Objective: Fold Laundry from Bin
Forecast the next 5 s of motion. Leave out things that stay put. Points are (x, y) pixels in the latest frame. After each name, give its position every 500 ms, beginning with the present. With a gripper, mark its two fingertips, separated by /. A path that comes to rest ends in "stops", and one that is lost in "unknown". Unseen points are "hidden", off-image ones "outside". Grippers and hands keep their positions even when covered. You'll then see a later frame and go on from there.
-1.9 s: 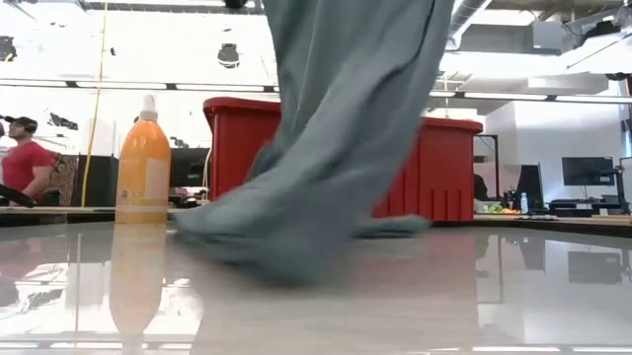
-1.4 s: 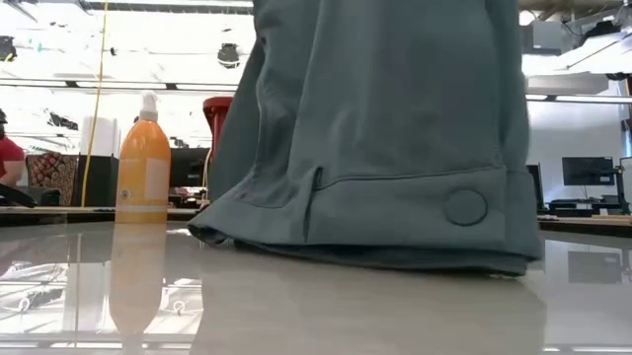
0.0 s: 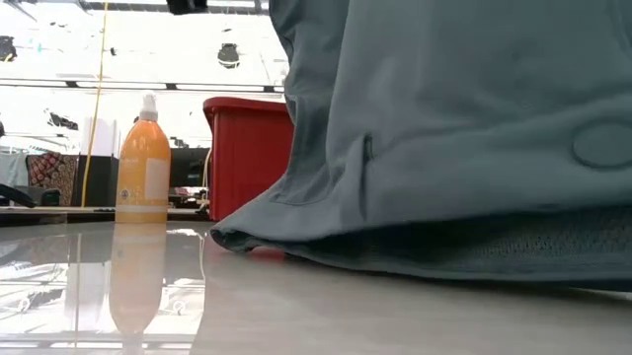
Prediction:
grey-green shorts: (449, 118) (452, 118) (455, 118) (456, 118) (430, 113) (365, 99) (319, 82) (343, 95) (336, 104) (322, 130) (320, 169)

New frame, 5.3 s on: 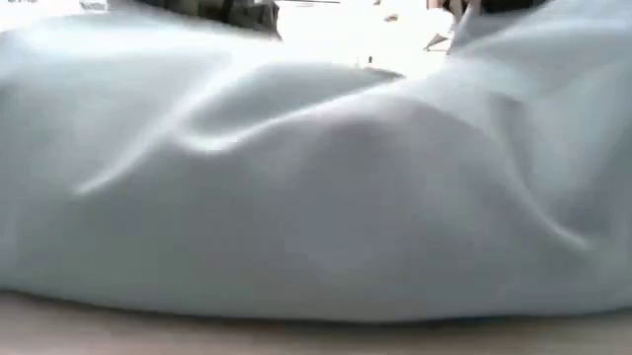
grey-green shorts: (326, 177) (339, 184) (353, 191) (355, 192) (356, 192) (357, 192) (357, 193) (365, 196) (365, 193) (380, 196) (454, 207)
left gripper: (286, 84)/(281, 91) (288, 80)/(283, 93) (289, 77)/(284, 95) (281, 70)/(279, 93) (306, 169)/(282, 183) (307, 184)/(291, 190) (288, 141)/(273, 146) (236, 183)/(226, 189) (283, 98)/(277, 108) (283, 108)/(269, 128) (259, 108)/(248, 122)
right gripper: (472, 99)/(482, 104) (476, 105)/(492, 110) (480, 112)/(502, 117) (408, 32)/(426, 31) (412, 119)/(434, 129) (428, 174)/(443, 181) (397, 131)/(414, 139) (414, 172)/(426, 176) (303, 56)/(316, 62) (217, 91)/(229, 110) (338, 152)/(350, 164)

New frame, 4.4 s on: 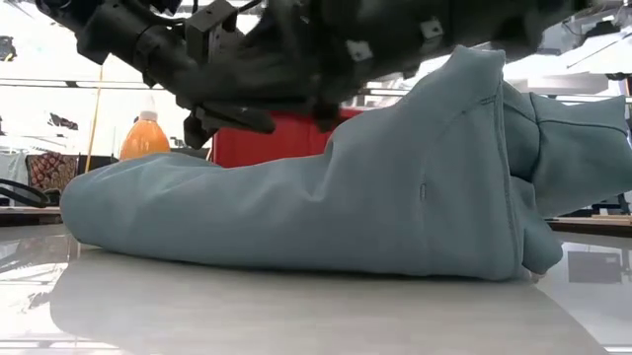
grey-green shorts: (365, 193) (439, 205) (513, 216) (553, 221) (551, 220) (540, 215) (525, 214) (513, 212) stops
left gripper: (288, 108)/(274, 129) (264, 108)/(253, 123) (239, 108)/(232, 118) (232, 100)/(228, 106) (236, 98)/(232, 104) (232, 99)/(228, 106) (225, 104)/(220, 110) (221, 103)/(216, 111) (225, 105)/(221, 111) (257, 95)/(252, 101) (272, 95)/(268, 101)
right gripper: (193, 79)/(205, 99) (314, 140)/(326, 153) (436, 200)/(446, 208) (497, 187)/(509, 194) outside outside (626, 226)/(630, 232) (598, 180)/(605, 186) (487, 80)/(493, 82) (441, 84)/(447, 86) (413, 104)/(421, 106)

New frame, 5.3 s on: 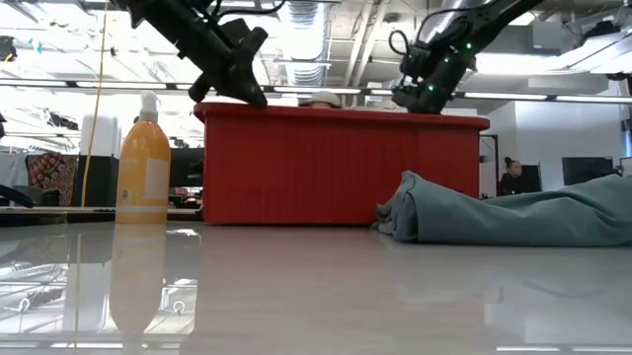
turquoise swim shorts: hidden hidden hidden hidden hidden hidden (277, 112) (247, 59) (148, 145) (104, 189) (141, 170)
left gripper: (267, 104)/(263, 109) (264, 94)/(259, 99) (262, 59)/(258, 64) (274, 104)/(268, 108) (278, 146)/(263, 150) (275, 131)/(269, 134) (285, 89)/(281, 93) outside outside outside (191, 26)/(186, 28)
right gripper: (411, 130)/(423, 133) (386, 117)/(394, 120) (373, 108)/(378, 111) (360, 124)/(367, 127) (357, 125)/(363, 128) (360, 122)/(367, 125) (361, 109)/(368, 112) outside outside outside outside

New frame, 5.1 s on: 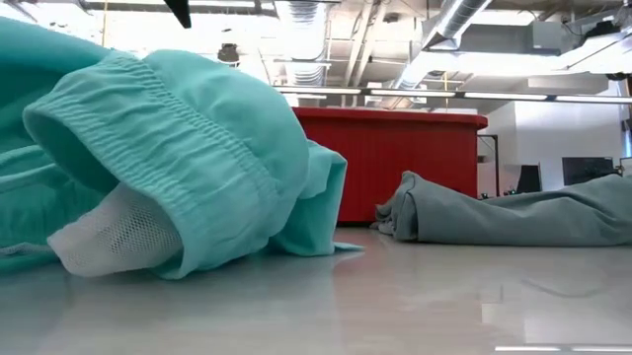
turquoise swim shorts: (148, 166) (148, 168) (147, 170) (147, 174) (148, 176) (148, 176) (153, 172) (163, 162) (215, 137) (256, 177) (262, 221)
left gripper: (191, 26)/(186, 28) outside outside outside outside outside outside outside outside (94, 20)/(89, 26) (117, 59)/(112, 65)
right gripper: outside outside outside (179, 149)/(216, 185) (284, 240)/(301, 250) (286, 241)/(300, 249) (294, 230)/(306, 236) (310, 201)/(322, 205) outside (373, 102)/(385, 105) (335, 97)/(345, 101)

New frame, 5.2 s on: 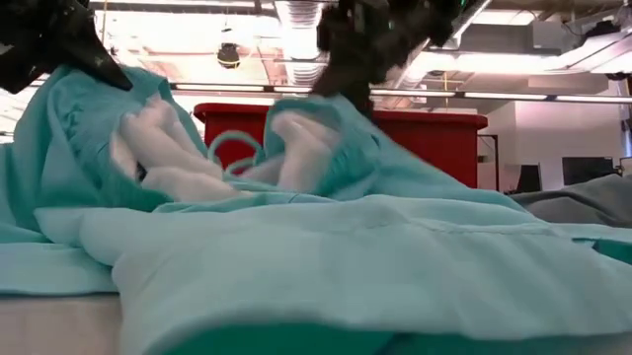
turquoise swim shorts: (262, 227) (237, 222) (237, 222) (236, 221) (234, 220) (232, 219) (230, 218) (229, 217) (227, 202) (241, 172) (276, 108)
left gripper: (132, 85)/(127, 91) (133, 61)/(128, 67) (132, 61)/(127, 67) (135, 63)/(130, 69) (133, 65)/(128, 71) (131, 66)/(126, 72) (131, 66)/(126, 72) (131, 66)/(126, 72) (128, 67)/(123, 73) (132, 55)/(127, 61) outside
right gripper: (309, 95)/(318, 99) (322, 49)/(327, 73) (368, 62)/(375, 68) (360, 139)/(387, 155) (324, 171)/(336, 185) (319, 162)/(328, 170) (312, 173)/(328, 186) (305, 184)/(329, 202) (309, 165)/(318, 170) (333, 37)/(341, 41) outside

